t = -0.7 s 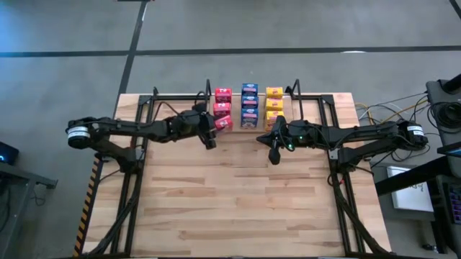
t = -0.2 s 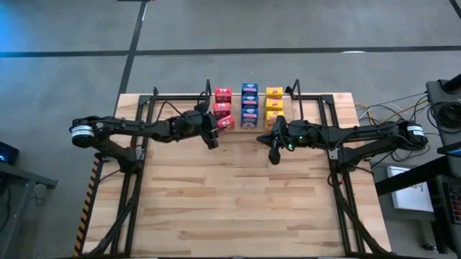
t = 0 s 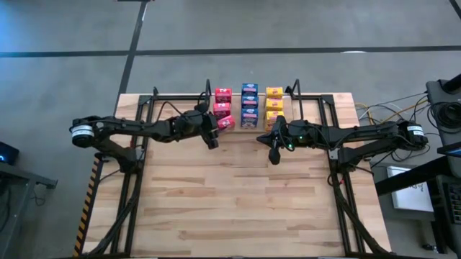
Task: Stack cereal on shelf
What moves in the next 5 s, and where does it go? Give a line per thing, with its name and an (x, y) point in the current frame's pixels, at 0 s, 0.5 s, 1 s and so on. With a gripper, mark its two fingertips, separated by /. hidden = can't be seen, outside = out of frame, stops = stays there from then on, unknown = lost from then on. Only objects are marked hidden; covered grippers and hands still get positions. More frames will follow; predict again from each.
red cereal box: (225, 124) (221, 123) (219, 123) (219, 123) (219, 124) (219, 124) (219, 124) (217, 123) stops
robot's left gripper: (223, 119)/(226, 126) (221, 116)/(225, 125) (219, 114)/(224, 123) (219, 112)/(223, 121) (215, 112)/(219, 123) (218, 137)/(219, 142) (215, 132)/(215, 132) (213, 127)/(213, 127) (217, 130)/(217, 130) (217, 126)/(217, 126) (218, 124)/(218, 124)

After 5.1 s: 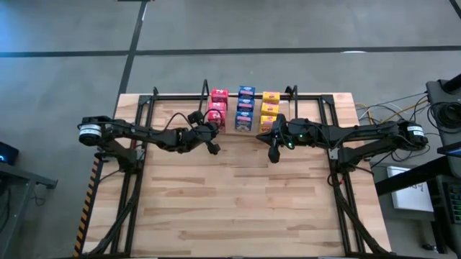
robot's left gripper: (217, 125)/(217, 125) (218, 127)/(218, 127) (218, 130)/(218, 130) (212, 125)/(212, 125) (205, 132)/(205, 132) (187, 132)/(187, 132) (174, 131)/(174, 131) (181, 141)/(181, 141) stops
robot's right gripper: (256, 137)/(256, 137) (256, 137)/(256, 137) (258, 134)/(258, 134) (258, 126)/(258, 126) (262, 137)/(262, 137) (281, 145)/(281, 145) (292, 147)/(292, 147) stops

